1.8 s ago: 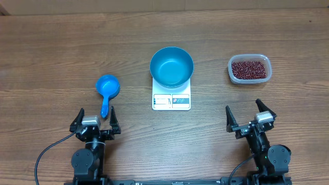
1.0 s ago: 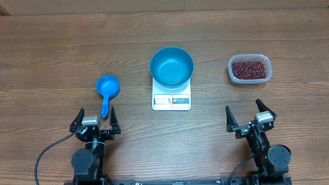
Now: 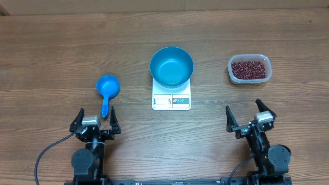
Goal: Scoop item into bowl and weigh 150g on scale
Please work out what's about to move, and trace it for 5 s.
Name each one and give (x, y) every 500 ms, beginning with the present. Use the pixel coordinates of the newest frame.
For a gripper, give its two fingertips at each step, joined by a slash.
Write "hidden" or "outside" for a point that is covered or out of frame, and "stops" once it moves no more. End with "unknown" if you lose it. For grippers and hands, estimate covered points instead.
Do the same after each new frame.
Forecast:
robot's left gripper: (85, 110)/(112, 107) (85, 110)/(112, 107) (85, 110)/(112, 107) (85, 110)/(112, 107) (85, 110)/(112, 107) (85, 110)/(112, 107) (78, 106)/(107, 104) (67, 81)/(100, 80) (71, 64)/(103, 66) (74, 66)/(102, 68) (82, 78)/(106, 79)

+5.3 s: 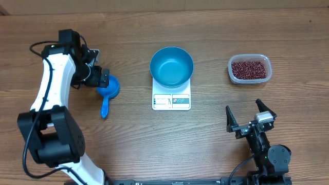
blue measuring scoop: (107, 91) (107, 91) (107, 91) (107, 91) (107, 91) (107, 91) (107, 89) (107, 88) (106, 75) (118, 62) (139, 54)
robot's left gripper: (85, 83)/(108, 85) (86, 88)/(109, 89) (87, 86)/(110, 88) (87, 84)/(109, 85) (87, 83)/(109, 84) (91, 83)/(105, 84) (98, 83)/(98, 83) (98, 84)/(98, 84) (92, 70)/(92, 70) (111, 52)/(111, 52) (132, 54)/(132, 54)

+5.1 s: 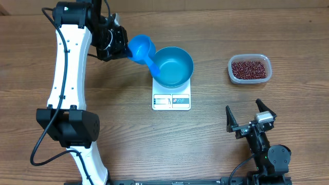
blue measuring scoop: (143, 52) (159, 61) (169, 61) (171, 56) (174, 53) (181, 49) (190, 54) (199, 59) (200, 60) stops
robot's left gripper: (131, 56)/(131, 56) (147, 66)/(147, 66) (153, 64)/(153, 64) (153, 62)/(153, 62) (159, 60)/(159, 60) (169, 59)/(169, 59) (181, 66)/(181, 65) (184, 68)/(184, 68) stops
robot's right gripper: (228, 107)/(256, 100) (230, 104)/(258, 96) (240, 96)/(269, 88) (212, 79)/(227, 61) (208, 67)/(211, 67) (211, 60)/(212, 67) (212, 59)/(213, 68) (213, 61)/(214, 65) (213, 63)/(213, 66) stops

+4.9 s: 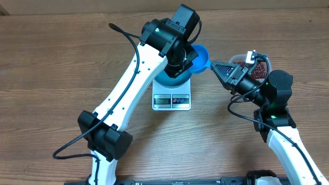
robot's left gripper: (185, 68)/(186, 67) (185, 68)/(186, 67) (185, 67)/(185, 67) (179, 73)/(192, 61) (170, 76)/(193, 59) (150, 64)/(175, 56) (119, 59)/(147, 67) (120, 58)/(148, 68) (125, 56)/(153, 70) (128, 73)/(156, 90) (134, 88)/(159, 101)

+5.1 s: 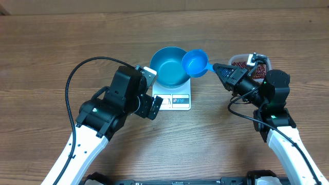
blue measuring scoop: (200, 64) (200, 64) (206, 60) (212, 56) (218, 52) (228, 52) (238, 52) (245, 53) (250, 53) (264, 51) (266, 53)
robot's left gripper: (134, 88)/(159, 101) (134, 88)/(159, 101) (136, 90)/(160, 104) (138, 90)/(161, 105) (138, 90)/(161, 105) (138, 90)/(161, 105) (138, 88)/(162, 104) (139, 87)/(162, 103) stops
robot's right gripper: (215, 66)/(215, 66) (215, 66)/(215, 66) (217, 65)/(217, 65) (218, 64)/(218, 64) (234, 55)/(234, 55) (258, 54)/(258, 54) (259, 54)/(259, 54) (258, 56)/(258, 56) (259, 57)/(259, 57) (277, 50)/(277, 50) (277, 52)/(277, 52)

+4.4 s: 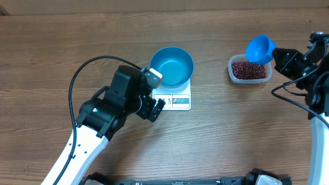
blue measuring scoop: (264, 51) (265, 52) (267, 54) (270, 56) (271, 59) (266, 61) (265, 62) (259, 59) (253, 57) stops
robot's left gripper: (139, 87)/(162, 103) (139, 85)/(163, 101) (141, 79)/(165, 95) (141, 79)/(165, 95) (141, 79)/(165, 95) (141, 80)/(164, 96) (141, 80)/(164, 96) (141, 80)/(164, 96) (146, 84)/(168, 100) (155, 95)/(172, 106) (170, 101)/(170, 101)
robot's right gripper: (275, 51)/(275, 51) (277, 52)/(277, 52) (277, 54)/(277, 54) (278, 56)/(278, 56) (279, 53)/(279, 53) (265, 55)/(265, 55) (265, 56)/(265, 56) (258, 52)/(258, 52) (253, 51)/(253, 51) stops

